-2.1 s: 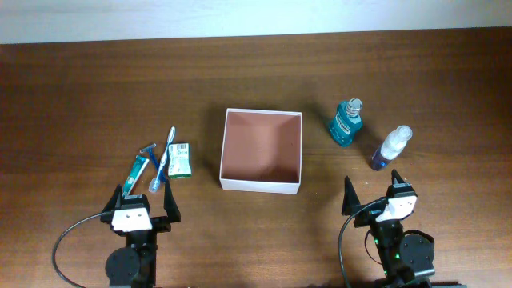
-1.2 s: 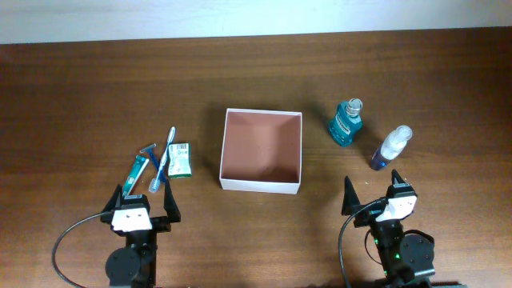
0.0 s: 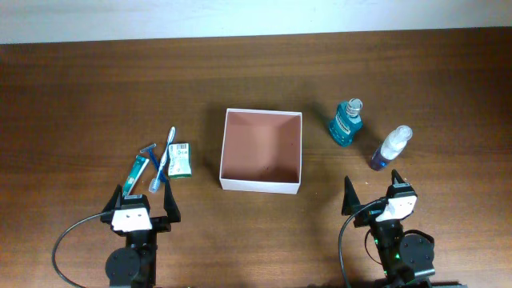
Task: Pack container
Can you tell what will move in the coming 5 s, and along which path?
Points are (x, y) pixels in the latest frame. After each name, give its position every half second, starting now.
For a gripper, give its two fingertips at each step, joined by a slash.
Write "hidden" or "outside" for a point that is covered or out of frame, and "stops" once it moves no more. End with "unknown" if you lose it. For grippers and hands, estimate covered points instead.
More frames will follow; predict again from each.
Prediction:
robot's right gripper: (349, 178)/(390, 173) (349, 178)/(390, 173) (349, 178)/(390, 173) (349, 178)/(390, 173) (349, 178)/(390, 173) (341, 180)/(378, 174) (316, 205)/(335, 183) (328, 221)/(345, 180) (325, 167)/(357, 146) (360, 117)/(411, 109) (378, 108)/(428, 116)

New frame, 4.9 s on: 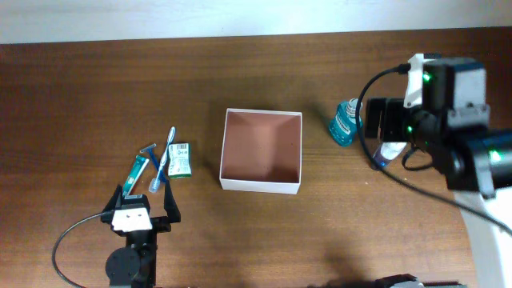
robot's right gripper: (371, 108)/(422, 109) (395, 116)/(430, 131) (390, 121)/(417, 133) (387, 126)/(412, 137) (395, 130)/(419, 142) (390, 126)/(412, 138) (390, 127)/(410, 138) (388, 128)/(410, 139) (389, 134)/(406, 142) (392, 135)/(405, 141) (393, 135)/(404, 141)

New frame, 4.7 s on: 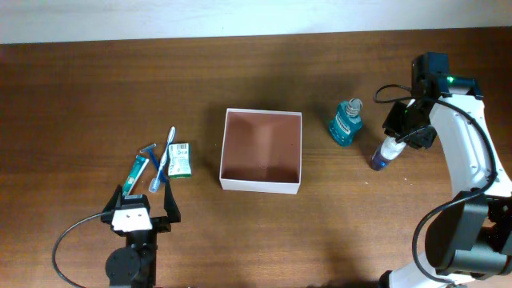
clear pump bottle with purple liquid: (390, 148) (390, 148) (391, 148) (392, 149) (393, 145) (374, 135) (312, 133) (281, 132) (282, 129) (284, 127) (289, 124)
robot's right gripper: (392, 135)/(405, 141) (393, 136)/(404, 141) (396, 134)/(407, 139) (398, 134)/(405, 137) (402, 135)/(410, 138) (375, 114)/(385, 116) (313, 118)/(323, 118) (283, 119)/(292, 118) (283, 110)/(292, 109) (280, 109)/(288, 108) (288, 105)/(296, 104)

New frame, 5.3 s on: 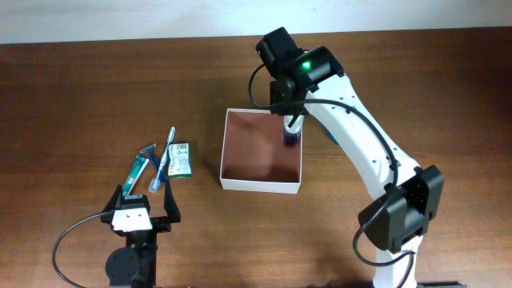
robot's right gripper: (291, 104)/(299, 104) (290, 105)/(298, 105) (291, 112)/(299, 111) (285, 112)/(305, 111) (289, 112)/(311, 110) (310, 98)/(336, 94) (353, 93)/(379, 90) (348, 101)/(367, 97) (341, 105)/(368, 101) (340, 108)/(364, 104) (340, 109)/(359, 105)

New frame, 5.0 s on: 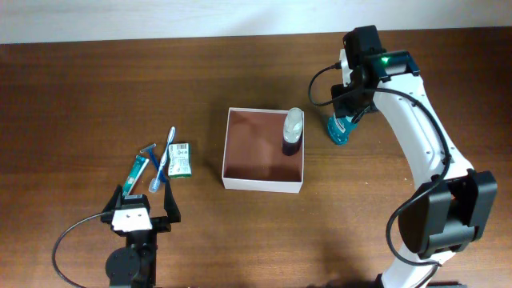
teal mouthwash bottle: (343, 122) (343, 122) (345, 123) (350, 125) (354, 126) (345, 133) (316, 146) (301, 153) (296, 154) (291, 156) (292, 159)
robot's right gripper: (340, 109)/(359, 105) (339, 110)/(358, 107) (342, 111)/(351, 110) (344, 114)/(353, 113) (354, 110)/(364, 109) (348, 119)/(359, 119) (308, 134)/(320, 134) (295, 139)/(306, 139) (287, 136)/(298, 136) (282, 141)/(292, 141) (283, 150)/(293, 151)

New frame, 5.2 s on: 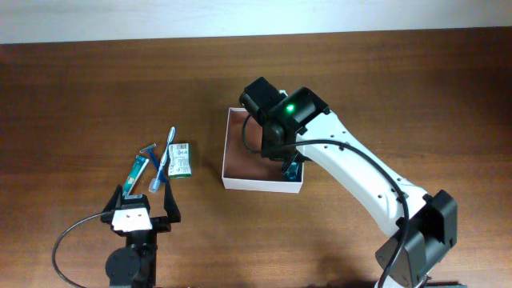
robot's left gripper: (122, 185)/(166, 181) (122, 185)/(166, 181) (122, 185)/(166, 181) (122, 185)/(166, 181) (122, 185)/(166, 181) (122, 185)/(166, 181) (122, 185)/(166, 181) (122, 185)/(166, 181) (126, 184)/(169, 182) (146, 185)/(188, 192) (146, 169)/(187, 171)
robot's right gripper: (283, 150)/(293, 151) (284, 149)/(294, 150) (287, 150)/(296, 151) (285, 150)/(298, 151) (285, 150)/(300, 151) (294, 139)/(317, 139) (347, 120)/(393, 128) (372, 117)/(418, 130) stops

